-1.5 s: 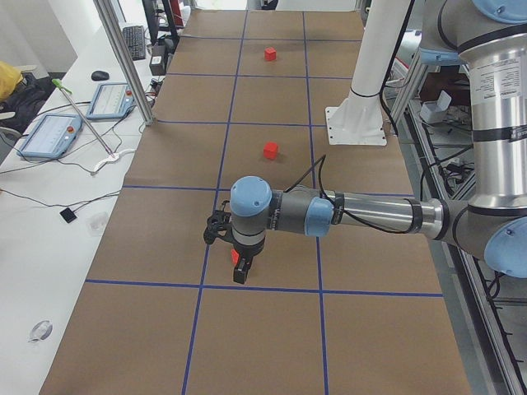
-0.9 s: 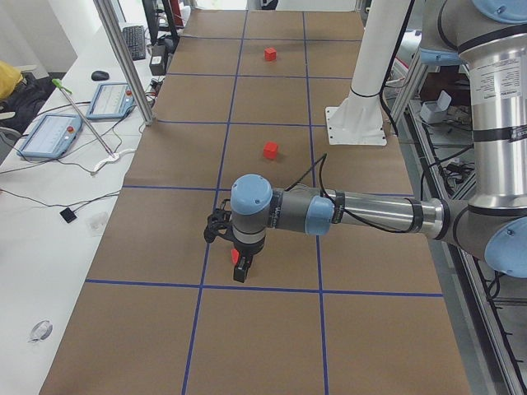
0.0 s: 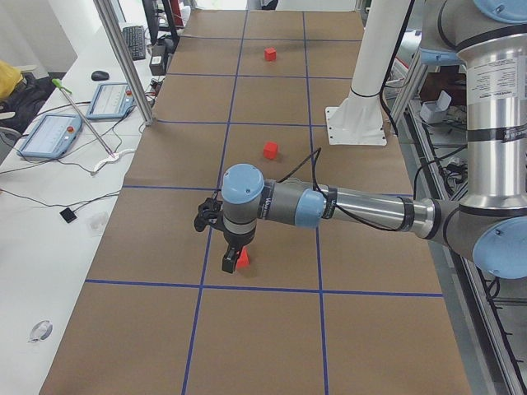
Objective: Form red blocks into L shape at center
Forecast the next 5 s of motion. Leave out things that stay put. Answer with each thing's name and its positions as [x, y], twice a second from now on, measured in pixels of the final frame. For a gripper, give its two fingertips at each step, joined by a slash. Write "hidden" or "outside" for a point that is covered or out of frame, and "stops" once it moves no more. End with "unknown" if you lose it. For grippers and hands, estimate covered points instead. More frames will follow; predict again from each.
red cube: [270, 54] [270, 54] [270, 54] [270, 54] [270, 54] [270, 54] [267, 55] [259, 58] [256, 72] [256, 90] [259, 107]
robot's right gripper: [255, 2]/outside [256, 2]/outside [261, 17]/[256, 12] [268, 41]/[262, 35] [275, 50]/[269, 44] [275, 56]/[269, 49] [274, 58]/[270, 54] [266, 60]/[263, 56] [252, 73]/[251, 68] [256, 101]/[258, 96] [265, 120]/[267, 113]

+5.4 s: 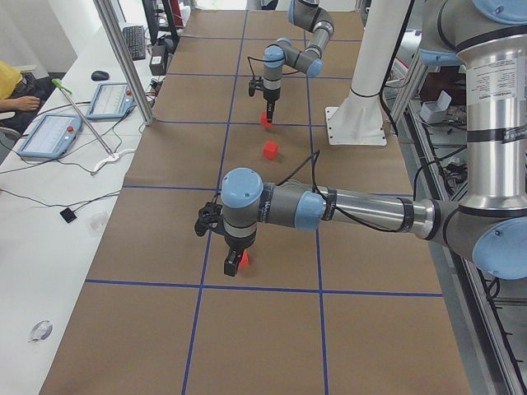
robot's left gripper: [233, 271]/[244, 244] [234, 272]/[245, 245] [235, 273]/[246, 245] [235, 273]/[246, 245] [230, 269]/[242, 242] [203, 246]/[221, 223] [198, 220]/[218, 202] [217, 182]/[233, 164] [247, 154]/[258, 137] [264, 146]/[271, 131] [265, 152]/[271, 138]
robot's right gripper: [267, 123]/[269, 116] [268, 122]/[269, 116] [268, 122]/[269, 115] [267, 122]/[268, 113] [252, 102]/[253, 91] [231, 58]/[232, 49] [230, 25]/[228, 17] [248, 11]/[246, 3] [259, 9]/[258, 1] stops

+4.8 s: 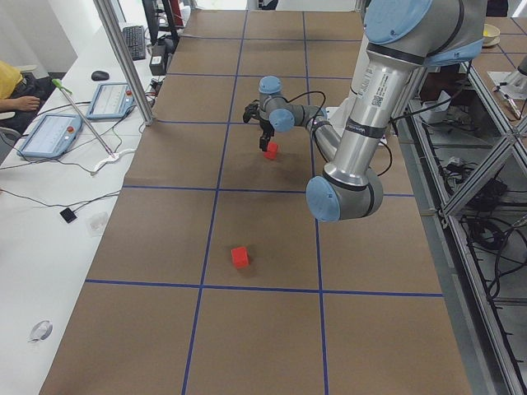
red cube: [270, 151] [270, 151] [270, 151] [270, 151] [269, 149] [267, 147] [263, 138] [255, 118] stops
robot's left gripper: [264, 151]/[271, 137] [267, 153]/[274, 140] [268, 155]/[274, 143] [269, 155]/[274, 144] [268, 155]/[273, 144] [266, 153]/[270, 145] [260, 141]/[264, 133] [253, 121]/[255, 114] [248, 117]/[249, 110] [254, 120]/[256, 113] [255, 120]/[256, 114]

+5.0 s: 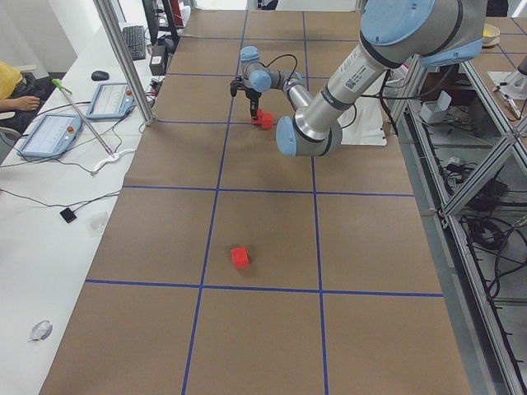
robot's left gripper: [255, 120]/[256, 113] [253, 121]/[254, 114] [254, 124]/[254, 117] [254, 123]/[255, 117] [254, 124]/[255, 117] [254, 124]/[255, 117] [253, 125]/[255, 115] [250, 118]/[254, 106] [246, 142]/[255, 129] [232, 184]/[247, 171] [220, 227]/[241, 215]

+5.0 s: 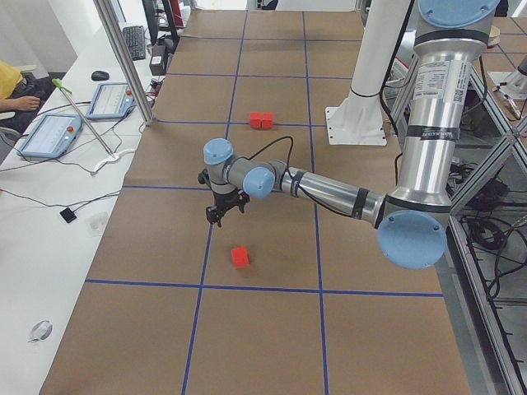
red cube: [240, 258] [240, 258] [240, 258] [240, 258] [240, 258] [241, 259] [236, 248] [229, 231] [217, 201] [209, 170] [217, 156]
robot's left gripper: [220, 225]/[241, 212] [224, 252]/[248, 243] [231, 264]/[255, 255] [229, 263]/[252, 253] [229, 264]/[252, 254] [232, 264]/[255, 254] [234, 264]/[252, 256] [229, 248]/[242, 242] [208, 203]/[221, 199] [203, 167]/[216, 165] [220, 146]/[232, 146]

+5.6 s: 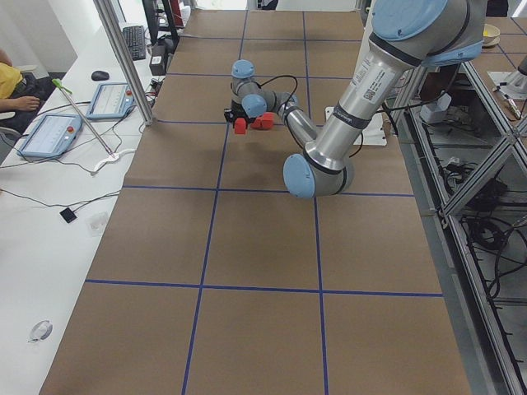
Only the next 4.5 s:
red cube: [240, 126] [245, 123] [250, 126] [253, 126] stops
robot's left gripper: [235, 127]/[246, 127] [240, 126]/[250, 127] [246, 129]/[256, 129] [250, 127]/[261, 127] stops

